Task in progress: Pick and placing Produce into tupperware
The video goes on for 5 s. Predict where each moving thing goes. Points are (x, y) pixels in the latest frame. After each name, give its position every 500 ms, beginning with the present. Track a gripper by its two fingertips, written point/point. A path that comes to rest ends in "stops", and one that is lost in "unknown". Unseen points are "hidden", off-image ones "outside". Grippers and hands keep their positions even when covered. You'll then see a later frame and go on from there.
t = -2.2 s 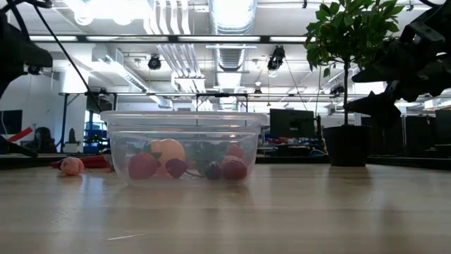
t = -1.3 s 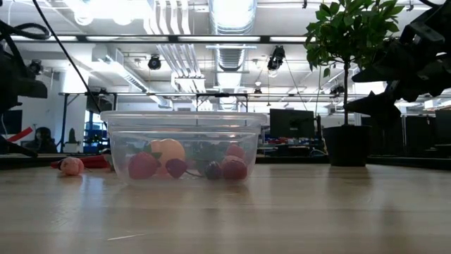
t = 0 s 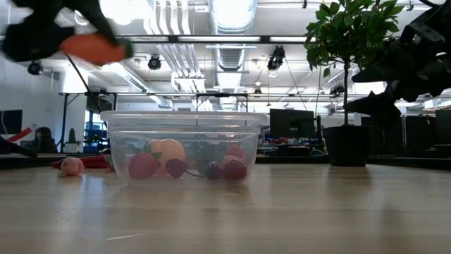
orange toy carrot: (97, 48) (180, 77) (195, 147) (194, 160) stops
robot's left gripper: (104, 66)/(117, 48) (183, 91)/(197, 73) (193, 96)/(218, 67) (64, 96)/(87, 92) (53, 142)/(75, 143) (64, 155)/(83, 157) (61, 160)/(74, 163) (67, 166)/(74, 168) (71, 165)/(75, 166) (170, 62)/(172, 54) (202, 87)/(204, 73)

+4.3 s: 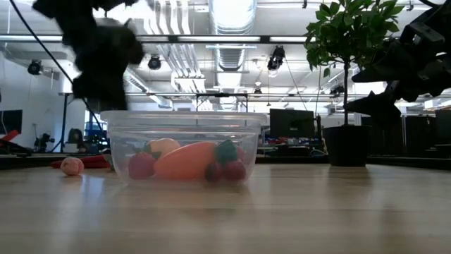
clear plastic container: (183, 147) (183, 147) (183, 147) (183, 147) (183, 147) (183, 147) (183, 147) (183, 147) (191, 147) (198, 147) (202, 147)
orange toy carrot: (194, 160) (194, 160) (194, 160) (194, 160) (194, 160) (194, 160) (194, 160) (194, 160) (201, 160) (209, 161) (212, 161)
dark red cherry: hidden hidden hidden (145, 170) (145, 170) (145, 170) (145, 170) (145, 170) (152, 170) (158, 170) (161, 170)
small round pink fruit: (72, 167) (72, 167) (72, 167) (72, 167) (77, 165) (90, 166) (90, 167) (92, 167) (132, 138) (173, 109) (190, 109)
robot's left gripper: (123, 115)/(126, 111) (184, 84)/(185, 70) (189, 88)/(190, 71) (101, 114)/(94, 106) (78, 155)/(78, 159) (90, 153)/(97, 154) (91, 167)/(101, 171) (91, 173)/(98, 176) (122, 144)/(124, 144) (189, 98)/(188, 95) (201, 101)/(198, 97)

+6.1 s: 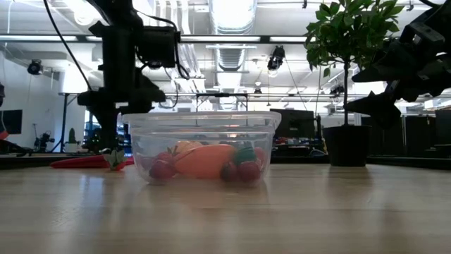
red strawberry with leaves: (116, 161) (117, 161) (118, 161) (146, 143) (174, 126) (202, 108) hidden hidden hidden hidden hidden
robot's left gripper: (117, 141)/(134, 143) (108, 156)/(128, 158) (112, 164)/(125, 166) (121, 160)/(128, 161) (173, 79)/(175, 72) (190, 105)/(193, 90) (147, 113)/(140, 109) (149, 149)/(138, 153) (158, 155)/(151, 157) (150, 162)/(142, 165) (149, 162)/(144, 164)

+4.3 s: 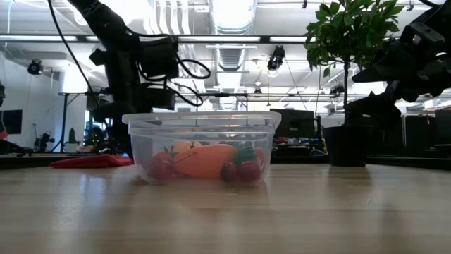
dark red cherry: (152, 164) (152, 164) (152, 164) (152, 164) (152, 164) (152, 164) (152, 164) (156, 150) (172, 94) (174, 122) (176, 150)
robot's left gripper: (151, 161)/(142, 164) (149, 162)/(144, 164) (155, 161)/(151, 163) (154, 161)/(150, 163) (151, 163)/(148, 164) (146, 166)/(143, 168) (149, 167)/(147, 168) (156, 157)/(155, 157) (175, 99)/(173, 95) (198, 106)/(195, 96) (170, 106)/(159, 99)

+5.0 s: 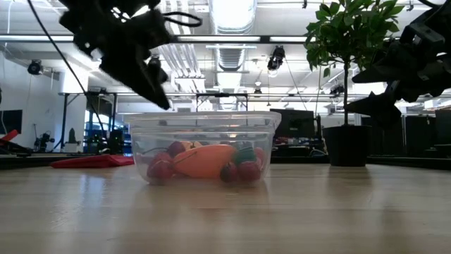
robot's left gripper: (170, 106)/(159, 99) (159, 132)/(154, 132) (161, 151)/(156, 154) (167, 152)/(163, 154) (172, 150)/(168, 152) (174, 150)/(171, 152) (166, 167)/(164, 168) (157, 167)/(155, 169) (168, 161)/(167, 161) (172, 137)/(172, 135) (172, 96)/(167, 85)

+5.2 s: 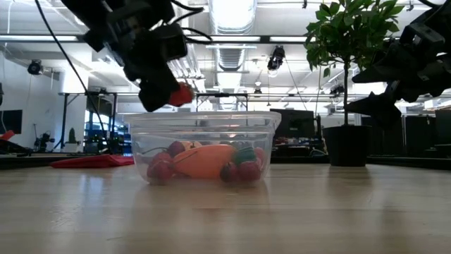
clear plastic container: (202, 147) (202, 147) (202, 147) (211, 146) stops
orange toy carrot: (212, 161) (212, 161) (213, 161) (220, 161) stops
dark red cherry: (163, 170) (163, 170) (167, 170) (174, 173) stops
red strawberry: (179, 95) (189, 146) stops
robot's left gripper: (181, 104)/(178, 92) (205, 103)/(204, 82) (201, 131)/(202, 132) (195, 117)/(196, 116) (184, 123)/(190, 122) (186, 131)/(182, 133) (191, 150)/(187, 152) (193, 149)/(189, 151) (193, 151)/(190, 153) (196, 150)/(193, 151) (199, 149)/(196, 150)

